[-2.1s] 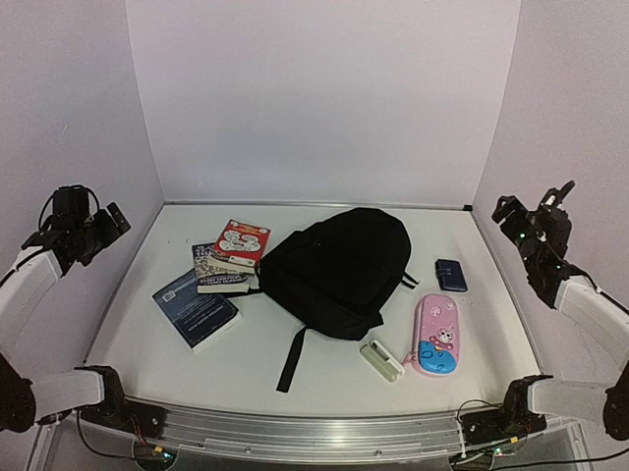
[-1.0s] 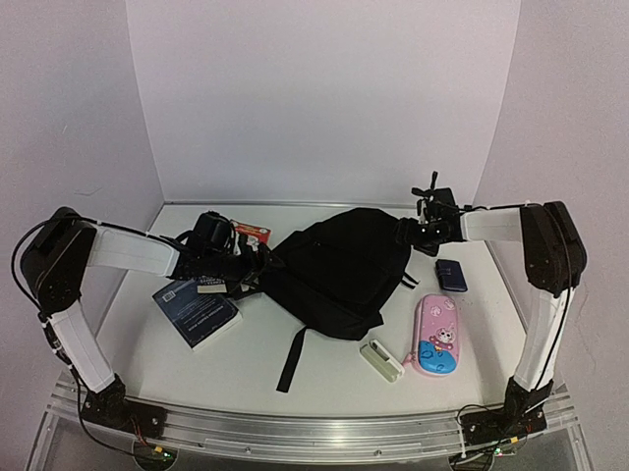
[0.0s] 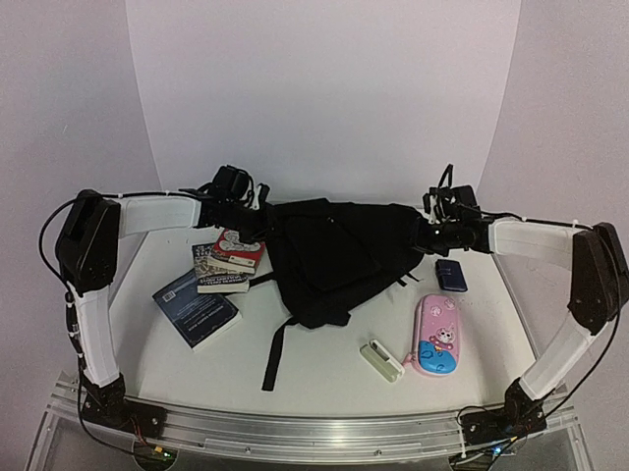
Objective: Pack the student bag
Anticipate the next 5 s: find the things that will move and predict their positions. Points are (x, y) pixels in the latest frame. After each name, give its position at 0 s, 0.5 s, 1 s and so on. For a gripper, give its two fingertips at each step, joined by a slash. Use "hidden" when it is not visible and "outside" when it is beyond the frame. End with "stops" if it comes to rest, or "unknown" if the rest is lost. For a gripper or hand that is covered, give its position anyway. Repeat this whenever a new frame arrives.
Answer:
black backpack: (335, 256) (321, 270) (321, 272) (322, 272) (326, 271) (329, 270) (327, 266) (325, 262) stops
left gripper: (271, 229)/(274, 224) (259, 214)/(271, 209) (256, 243)/(268, 236) (255, 279)/(266, 269) (256, 281)/(264, 273) (257, 283)/(262, 277) (256, 273)/(259, 267) (254, 260)/(257, 256) (252, 248)/(254, 244) (256, 249)/(261, 244) (261, 261)/(270, 252)
right gripper: (411, 243)/(413, 236) (373, 269)/(376, 253) (364, 293)/(369, 276) (360, 316)/(366, 299) (354, 320)/(359, 308) (348, 325)/(351, 318) (350, 322)/(353, 316) (353, 319)/(356, 313) (356, 316)/(358, 310) (354, 317)/(356, 311) (350, 318)/(352, 312)

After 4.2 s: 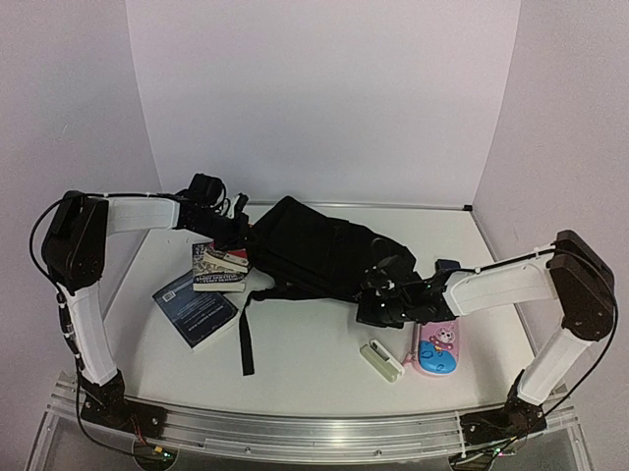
black backpack: (323, 255) (325, 257) (326, 259) (327, 261) (329, 261) (331, 261) (329, 261) (326, 261) (320, 260) (317, 263) (316, 266)
left gripper: (254, 242)/(255, 238) (258, 254)/(265, 247) (263, 266)/(274, 256) (269, 277)/(283, 264) (290, 289)/(304, 277) (311, 301)/(324, 291) (311, 303)/(321, 295) (301, 299)/(306, 295) (290, 295)/(294, 292) (304, 280)/(308, 276) (330, 279)/(334, 275)
right gripper: (357, 316)/(359, 310) (353, 317)/(355, 311) (349, 319)/(351, 313) (345, 320)/(347, 314) (347, 318)/(349, 312) (349, 316)/(351, 311) (359, 313)/(361, 307) (374, 308)/(376, 302) (390, 293)/(391, 287) (397, 281)/(398, 276) (393, 281)/(395, 276)

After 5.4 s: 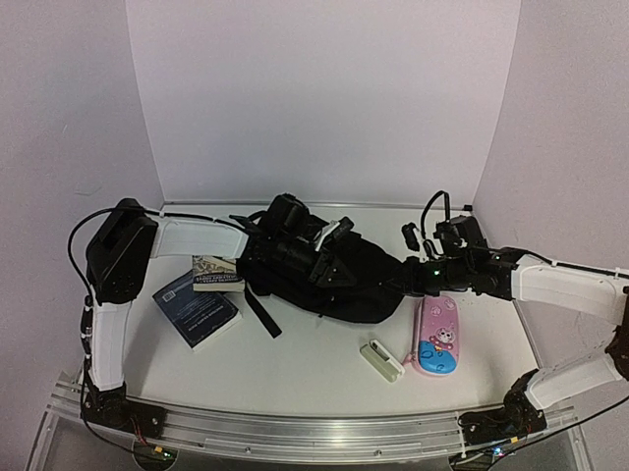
black backpack: (316, 269) (317, 271) (318, 274) (313, 278) (309, 281) (309, 281) (309, 281) (309, 281) (308, 285) (307, 289) (304, 289)
left gripper: (351, 286)/(356, 282) (355, 291)/(360, 288) (337, 294)/(343, 290) (318, 304)/(325, 299) (323, 305)/(331, 299) (354, 296)/(363, 290) (362, 304)/(372, 296) (361, 306)/(368, 300) (357, 309)/(362, 305) (352, 312)/(356, 309) (351, 311)/(354, 308)
right gripper: (387, 285)/(389, 280) (388, 285)/(390, 281) (400, 283)/(402, 279) (395, 285)/(396, 281) (386, 287)/(386, 284) (385, 287)/(386, 284) (386, 287)/(387, 284) (391, 286)/(392, 282) (386, 280)/(387, 276) (376, 274)/(377, 269) (362, 262)/(363, 257)

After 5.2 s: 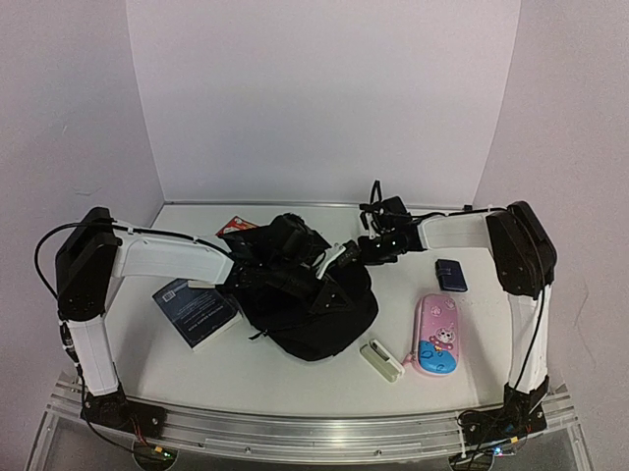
black backpack: (303, 289) (303, 277) (304, 274) (307, 274) (309, 275) (308, 274) (308, 274) (309, 269) (313, 259) (319, 266) (321, 266)
left gripper: (350, 310)/(354, 307) (356, 278)/(359, 274) (353, 277)/(357, 273) (347, 287)/(352, 283) (342, 296)/(347, 292) (344, 290)/(349, 286) (342, 278)/(345, 274) (315, 251)/(318, 247) (282, 231)/(285, 227) (272, 259)/(275, 255) (298, 245)/(302, 242)
right gripper: (355, 256)/(356, 251) (380, 231)/(374, 219) (391, 238)/(380, 225) (396, 256)/(383, 244) (400, 273)/(385, 261) (393, 277)/(384, 261) (384, 280)/(379, 260) (379, 288)/(379, 282) (398, 277)/(399, 271) (405, 274)/(406, 268) (404, 251)/(393, 240)

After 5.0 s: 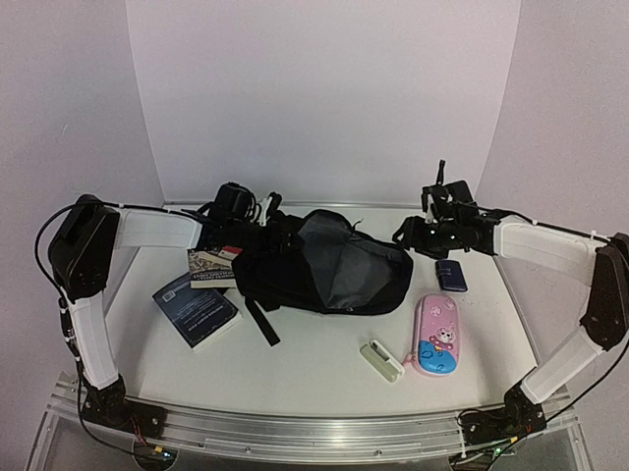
left gripper: (300, 244)/(304, 240) (313, 240)/(319, 236) (304, 240)/(309, 236) (290, 230)/(293, 227) (274, 229)/(277, 226) (288, 256)/(292, 253) (261, 251)/(270, 242) (202, 251)/(220, 231) (196, 252)/(214, 236) (199, 253)/(214, 242) (199, 252)/(208, 244)
right gripper: (404, 249)/(392, 238) (388, 258)/(377, 246) (391, 269)/(387, 261) (403, 274)/(405, 268) (416, 266)/(417, 261) (424, 260)/(422, 253) (421, 252)/(411, 242) (402, 255)/(393, 241) (394, 257)/(386, 244) (388, 260)/(381, 246) (388, 260)/(381, 246)

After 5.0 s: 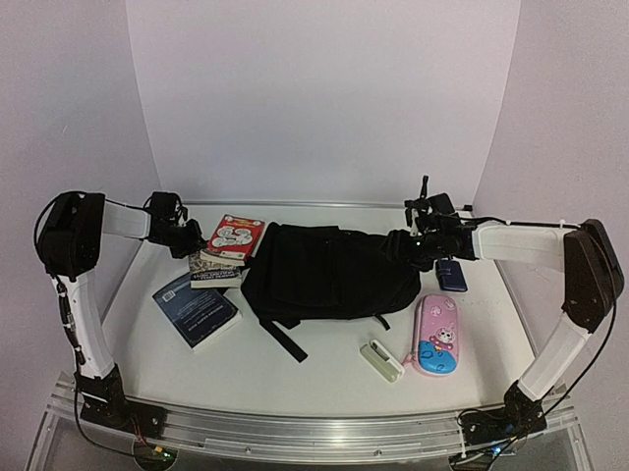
red paperback book: (234, 240) (232, 240) (231, 240) (231, 240) (233, 242) (236, 244) (221, 225) (242, 244) (280, 279) (290, 279) (356, 235)
left gripper: (199, 252)/(208, 244) (190, 250)/(198, 243) (194, 249)/(208, 239) (205, 239)/(219, 227) (212, 240)/(227, 229) (219, 236)/(226, 231) (205, 208)/(209, 205) (234, 217)/(237, 213) (278, 244)/(281, 240) (289, 247)/(293, 243) (290, 244)/(300, 238)
right gripper: (388, 260)/(381, 246) (382, 262)/(375, 249) (361, 258)/(352, 245) (354, 263)/(346, 249) (356, 266)/(348, 252) (356, 266)/(348, 252) (355, 261)/(346, 247) (338, 238)/(327, 223) (323, 253)/(316, 246) (314, 269)/(308, 263) (365, 237)/(361, 234)

